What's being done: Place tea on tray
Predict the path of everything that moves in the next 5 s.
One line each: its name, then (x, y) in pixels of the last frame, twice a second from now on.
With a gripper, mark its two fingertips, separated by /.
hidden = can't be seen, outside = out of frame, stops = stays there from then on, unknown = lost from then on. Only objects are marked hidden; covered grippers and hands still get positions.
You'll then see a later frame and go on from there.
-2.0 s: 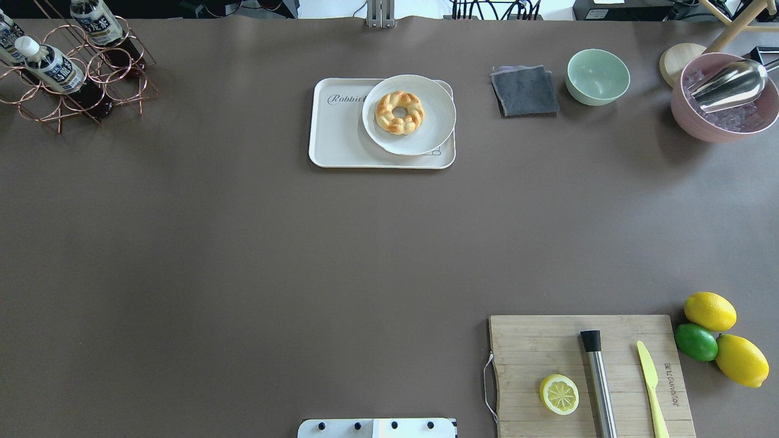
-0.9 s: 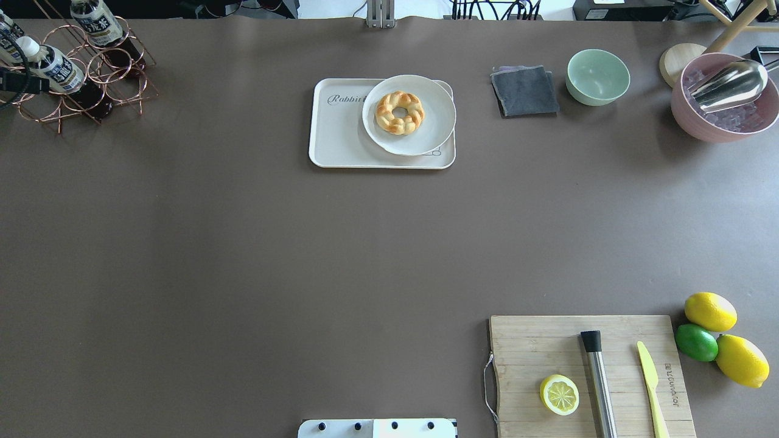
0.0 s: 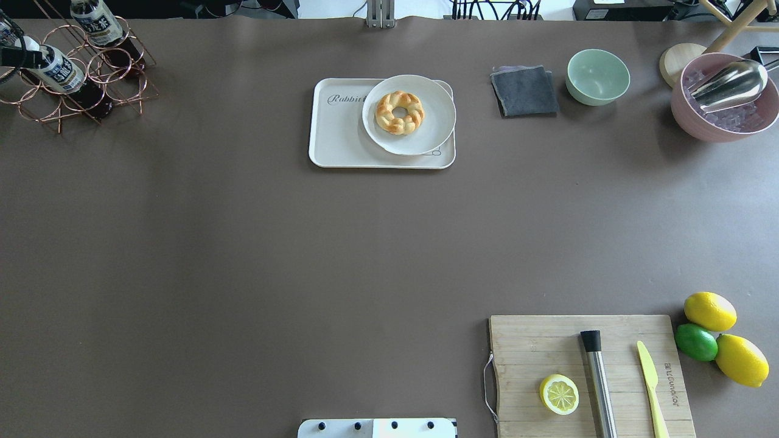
tea bottle with white cap: (68, 80) (68, 80) (68, 80) (67, 80) (65, 73) (58, 51) (52, 29) (111, 39) (229, 84) (307, 133) (342, 168)
tea bottle with white cap: (16, 47) (16, 47) (16, 47) (16, 47) (17, 50) (19, 59) (21, 67) stops
left gripper: outside (12, 19)/(2, 56) (19, 27)/(10, 56) (26, 35)/(18, 55) (30, 40)/(23, 55) outside outside outside (193, 39)/(206, 49) (283, 97)/(300, 103) (324, 137)/(342, 141)

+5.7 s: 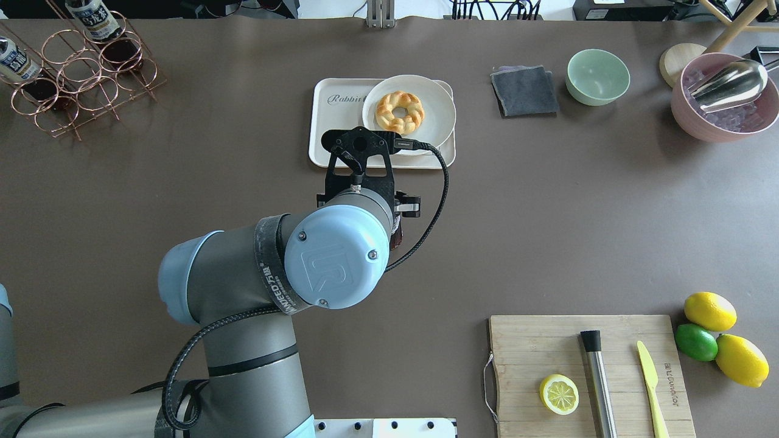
left gripper: (383, 196)/(403, 196) (386, 199)/(405, 199) (378, 202)/(413, 202) (292, 154)/(317, 164) (200, 102)/(211, 123) (107, 50)/(105, 82) outside outside outside outside outside
right gripper: outside outside outside outside outside (697, 96)/(753, 102) (628, 95)/(685, 99) (522, 115)/(583, 120) (418, 155)/(485, 162) (400, 175)/(467, 182) (381, 196)/(448, 202)

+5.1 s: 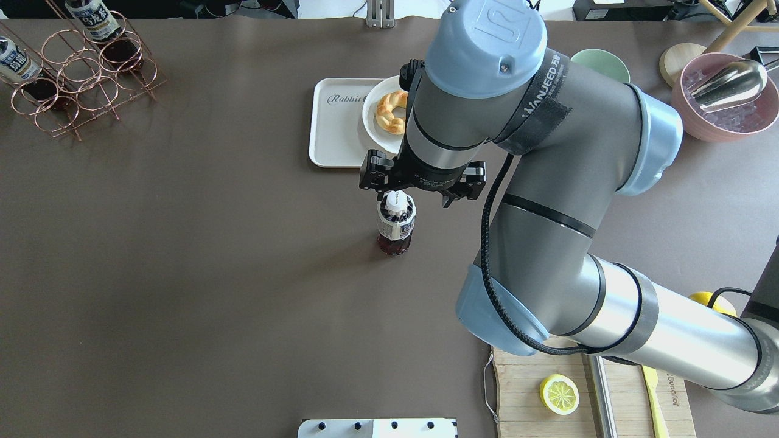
tea bottle with white cap: (396, 223) (396, 223) (396, 223) (396, 223) (396, 223) (396, 223) (396, 223) (395, 219) (387, 189) (370, 143) (354, 118)
right gripper: (379, 200)/(446, 206) (372, 199)/(438, 205) (367, 197)/(432, 203) (366, 195)/(428, 201) (370, 199)/(423, 205) (375, 203)/(420, 208) (377, 201)/(420, 206) (381, 196)/(413, 199) (377, 157)/(396, 160) (358, 101)/(377, 105) (339, 76)/(358, 78)

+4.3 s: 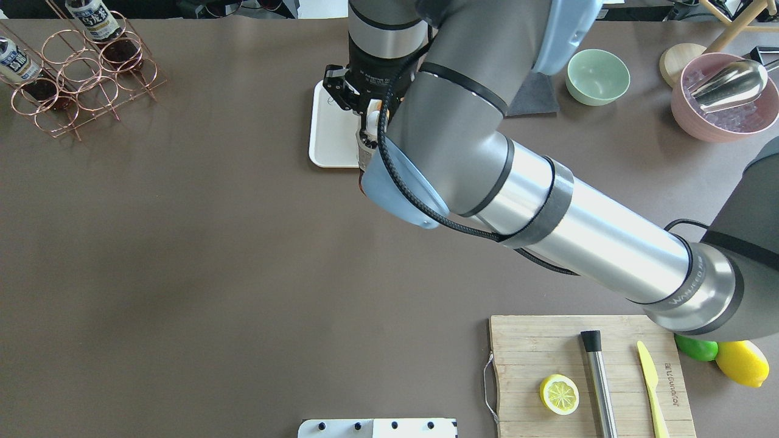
tea bottle with white cap: (376, 153) (360, 128) (344, 103) (334, 96) (331, 98) stops
right gripper: (365, 112)/(385, 116) (346, 86)/(366, 89) (328, 60)/(347, 63) (318, 56)/(337, 59) (315, 61)/(335, 63) (316, 65)/(336, 67) (328, 67)/(364, 71) (393, 71)/(445, 77) (539, 89)/(599, 96) (718, 117)/(758, 124) (766, 128)/(778, 136)

